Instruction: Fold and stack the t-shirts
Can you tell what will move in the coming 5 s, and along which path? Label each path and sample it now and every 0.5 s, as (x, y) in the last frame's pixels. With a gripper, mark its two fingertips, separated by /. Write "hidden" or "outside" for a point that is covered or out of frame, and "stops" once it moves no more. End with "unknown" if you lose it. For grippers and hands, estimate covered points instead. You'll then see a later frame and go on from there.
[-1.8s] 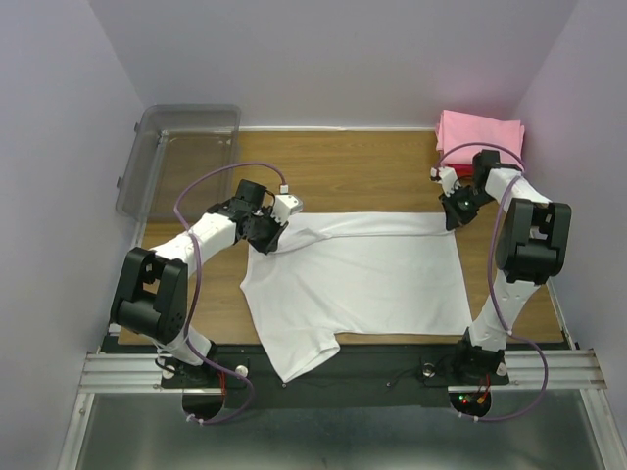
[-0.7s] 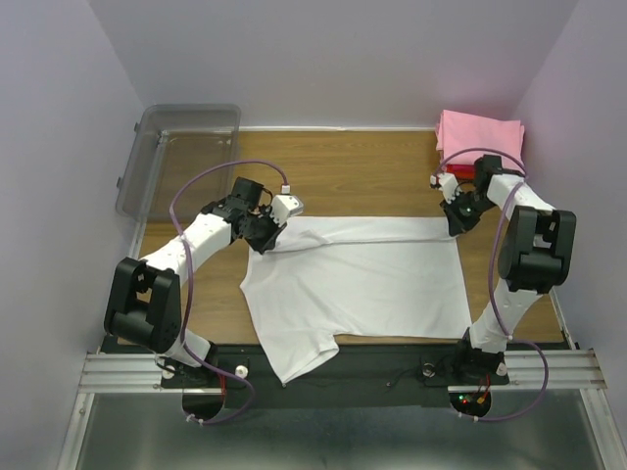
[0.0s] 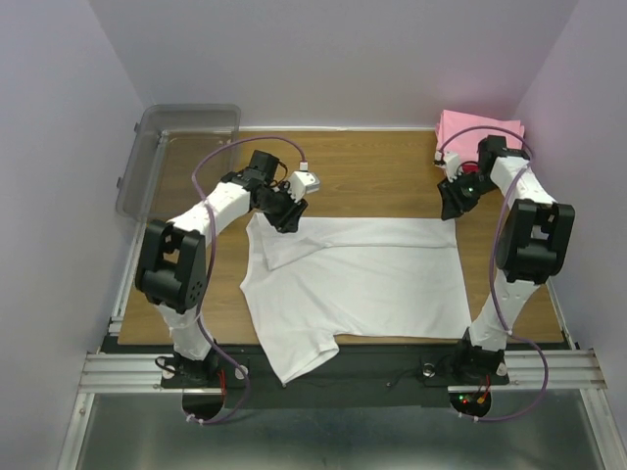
white t-shirt: (350, 283) (350, 283) (350, 283) (349, 280) (343, 239) stops
left gripper: (281, 232)/(296, 231) (297, 258)/(312, 260) (291, 250)/(305, 251) (271, 230)/(277, 231) (268, 192)/(273, 194) (260, 226)/(271, 226) (257, 256)/(272, 255) (260, 269)/(275, 268) (263, 278)/(277, 277) (264, 285)/(276, 283) (258, 287)/(265, 286)
right gripper: (443, 219)/(457, 216) (442, 221)/(455, 217) (441, 223)/(454, 218) (440, 225)/(444, 225) (435, 197)/(440, 196) (443, 239)/(453, 238) (449, 276)/(463, 275) (451, 289)/(464, 288) (457, 284)/(466, 285) (458, 283)/(466, 284) (463, 283)/(470, 285)

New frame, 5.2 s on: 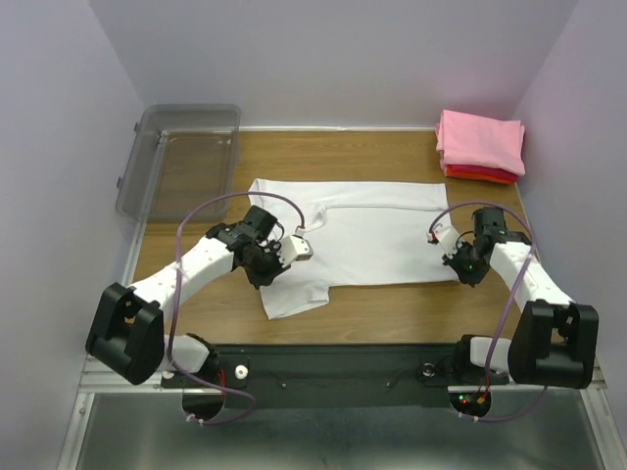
white t-shirt: (347, 238) (350, 228) (354, 219) (352, 218) (350, 217) (350, 217) (352, 232) stops
left gripper: (256, 288)/(261, 287) (254, 260)/(259, 259) (260, 215)/(265, 214) (251, 220)/(260, 219) (243, 225)/(255, 223) (243, 246)/(253, 247) (245, 272)/(254, 271) (247, 267)/(261, 264) (259, 273)/(273, 272) (265, 273)/(275, 272) (264, 251)/(273, 251)
right gripper: (464, 283)/(472, 286) (467, 260)/(475, 261) (460, 228)/(466, 228) (455, 228)/(464, 226) (450, 227)/(463, 224) (443, 243)/(454, 240) (450, 256)/(460, 252) (424, 234)/(440, 230) (361, 254)/(379, 247) (349, 259)/(367, 253) (350, 260)/(367, 255)

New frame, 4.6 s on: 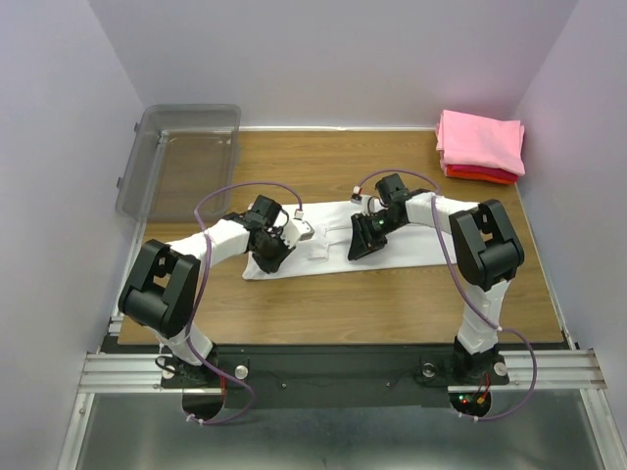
white t-shirt: (353, 236) (352, 237) (352, 238) (351, 239) (350, 240) (349, 240) (348, 240) (342, 240) (328, 245) stops
left gripper: (266, 272)/(275, 271) (263, 244)/(272, 243) (259, 216)/(269, 215) (260, 206)/(270, 206) (267, 225)/(276, 225) (275, 233)/(283, 233) (285, 196)/(294, 196) (303, 201)/(312, 203) (304, 206)/(314, 208) (293, 212)/(307, 210) (291, 229)/(305, 229)
right gripper: (350, 259)/(367, 254) (350, 261)/(367, 255) (350, 262)/(367, 257) (359, 258)/(376, 254) (383, 249)/(399, 246) (401, 242)/(415, 240) (394, 248)/(410, 243) (379, 271)/(393, 264) (361, 273)/(377, 266) (371, 175)/(387, 174) (363, 176)/(378, 176)

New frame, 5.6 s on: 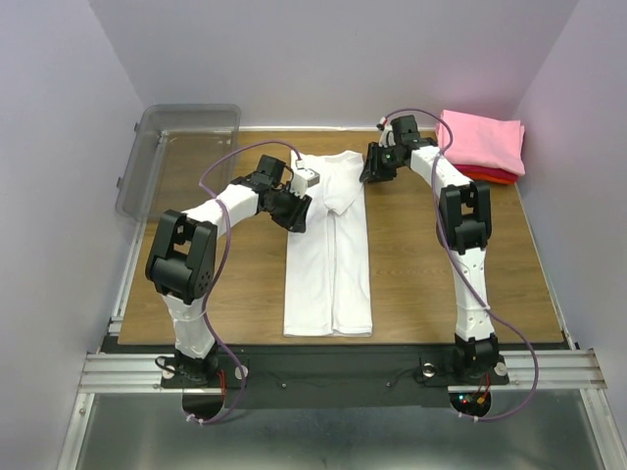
white t-shirt: (328, 245) (328, 245) (328, 245) (328, 245) (328, 245) (328, 246) (329, 245) (330, 244) (330, 244) (330, 230) (329, 211)
left gripper: (291, 231)/(305, 232) (291, 232)/(305, 233) (291, 234)/(305, 235) (291, 235)/(304, 236) (285, 229)/(299, 230) (283, 225)/(298, 226) (282, 224)/(298, 224) (280, 223)/(297, 221) (287, 225)/(303, 223) (291, 218)/(305, 217) (287, 206)/(301, 205)
right gripper: (361, 181)/(374, 180) (359, 178)/(368, 178) (350, 171)/(355, 171) (329, 172)/(334, 171) (318, 188)/(331, 186) (318, 187)/(334, 185) (321, 180)/(339, 180) (327, 175)/(346, 175) (338, 195)/(356, 194) (344, 200)/(361, 198) (346, 185)/(363, 185)

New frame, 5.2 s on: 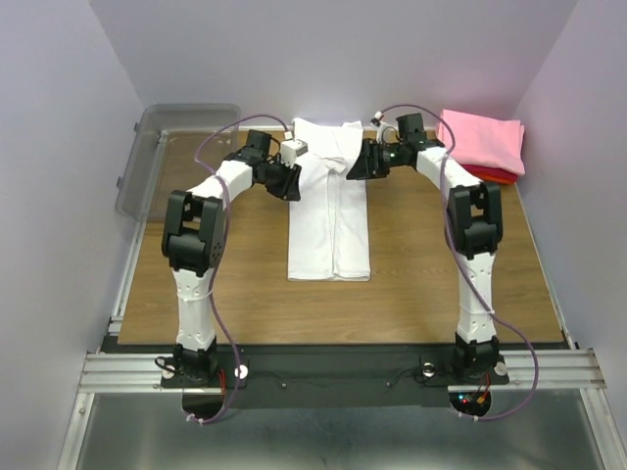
left gripper: (286, 200)/(300, 200) (280, 233)/(296, 231) (274, 267)/(292, 263) (275, 285)/(294, 280) (276, 287)/(287, 283) (275, 286)/(281, 283) (275, 286)/(281, 283) (275, 286)/(281, 283) (275, 286)/(281, 283) (271, 284)/(277, 281) (270, 266)/(275, 262)
right gripper: (347, 178)/(364, 178) (353, 221)/(370, 221) (359, 263)/(376, 263) (363, 280)/(379, 280) (362, 279)/(379, 281) (364, 283)/(381, 286) (363, 286)/(380, 289) (359, 285)/(376, 287) (360, 279)/(373, 282) (371, 283)/(382, 286) (371, 260)/(380, 263)

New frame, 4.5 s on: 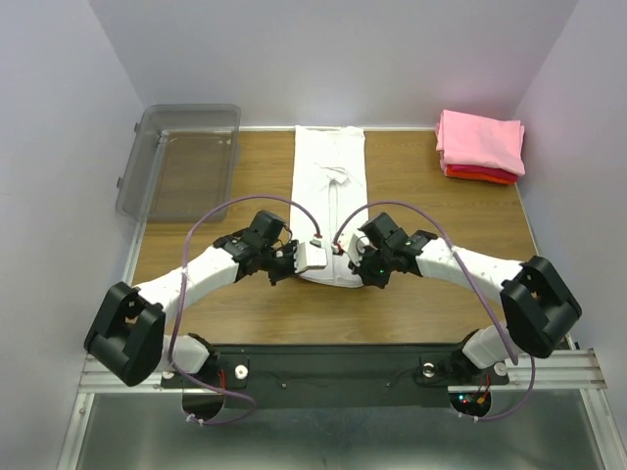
white t-shirt: (329, 208) (329, 206) (329, 202) (329, 196) (329, 193) stops
left gripper: (271, 285)/(277, 282) (270, 267)/(275, 264) (272, 236)/(277, 232) (275, 211)/(280, 207) (279, 203)/(284, 199) (283, 197)/(298, 192) (270, 208)/(289, 199) (271, 237)/(292, 231) (273, 243)/(291, 239) (273, 243)/(279, 240) (273, 243)/(279, 240)
right gripper: (371, 285)/(382, 288) (371, 261)/(380, 264) (370, 229)/(379, 232) (363, 205)/(371, 208) (364, 198)/(372, 200) (353, 190)/(369, 200) (362, 202)/(378, 208) (357, 236)/(374, 239) (356, 243)/(372, 246) (359, 244)/(374, 248) (365, 241)/(376, 244)

